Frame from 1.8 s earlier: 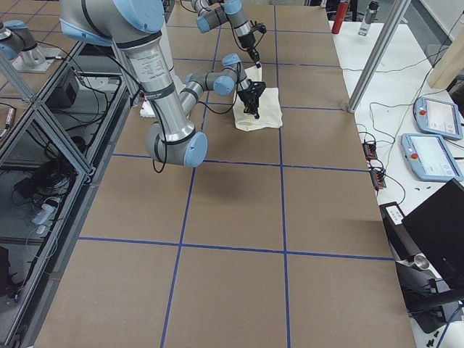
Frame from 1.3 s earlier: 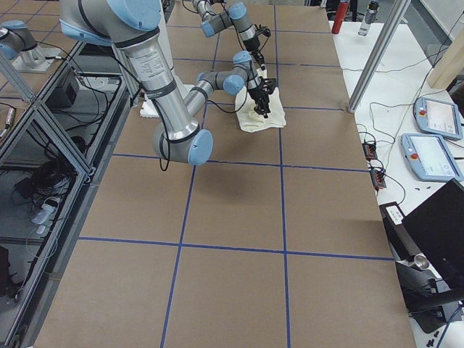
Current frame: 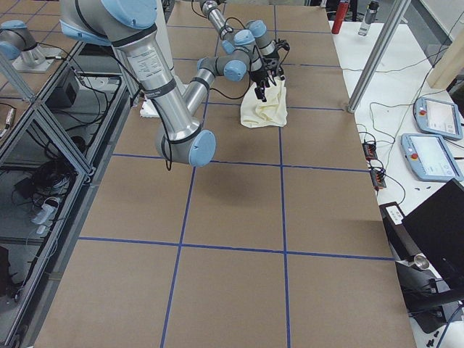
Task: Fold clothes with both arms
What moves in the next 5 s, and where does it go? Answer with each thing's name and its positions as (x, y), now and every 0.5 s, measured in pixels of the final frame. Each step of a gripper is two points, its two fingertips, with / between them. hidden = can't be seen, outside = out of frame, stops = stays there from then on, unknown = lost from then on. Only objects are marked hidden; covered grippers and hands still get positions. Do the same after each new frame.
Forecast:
robot's left gripper: (283, 80)/(283, 80) (283, 75)/(284, 79) (284, 54)/(282, 61) (283, 53)/(281, 59) (283, 53)/(281, 59) (282, 52)/(281, 58) (281, 52)/(280, 58) (281, 53)/(279, 58) (276, 58)/(274, 64) (267, 76)/(267, 78) (267, 83)/(266, 84)
robot's right gripper: (268, 88)/(265, 102) (264, 88)/(261, 101) (262, 96)/(260, 107) (261, 103)/(259, 110) (260, 106)/(259, 109) (265, 105)/(265, 105) (285, 111)/(285, 111) (292, 116)/(292, 117) (298, 97)/(297, 108) stops

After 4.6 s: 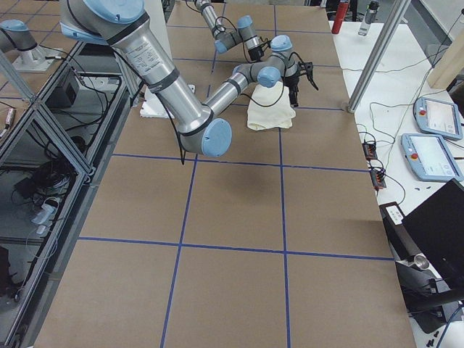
robot's left gripper: (266, 79)/(266, 81) (267, 84)/(266, 85) (267, 86)/(266, 87) (265, 87)/(264, 87) (261, 84)/(261, 84) (259, 82)/(259, 82) (258, 81)/(257, 80) (260, 75)/(260, 73) (259, 79)/(260, 77) (258, 82)/(258, 80) (257, 82)/(258, 80)

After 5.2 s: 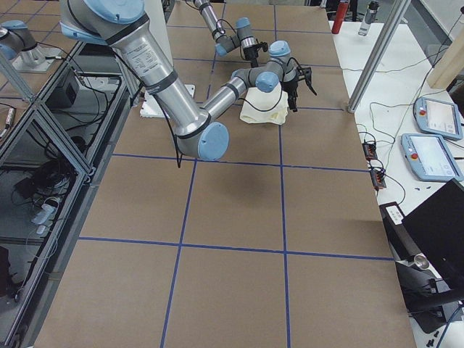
robot's left gripper: (258, 79)/(259, 77) (265, 60)/(264, 57) (265, 57)/(263, 55) (265, 57)/(263, 55) (265, 58)/(264, 55) (268, 57)/(267, 55) (278, 36)/(274, 39) outside/(272, 4) outside outside outside
robot's right gripper: (295, 98)/(295, 111) (284, 91)/(284, 104) (273, 99)/(272, 109) (278, 116)/(278, 124) (289, 126)/(292, 135) (296, 104)/(298, 118) (304, 118)/(311, 133) (303, 153)/(311, 173) (260, 211)/(264, 235) (238, 225)/(238, 251) (237, 224)/(236, 249)

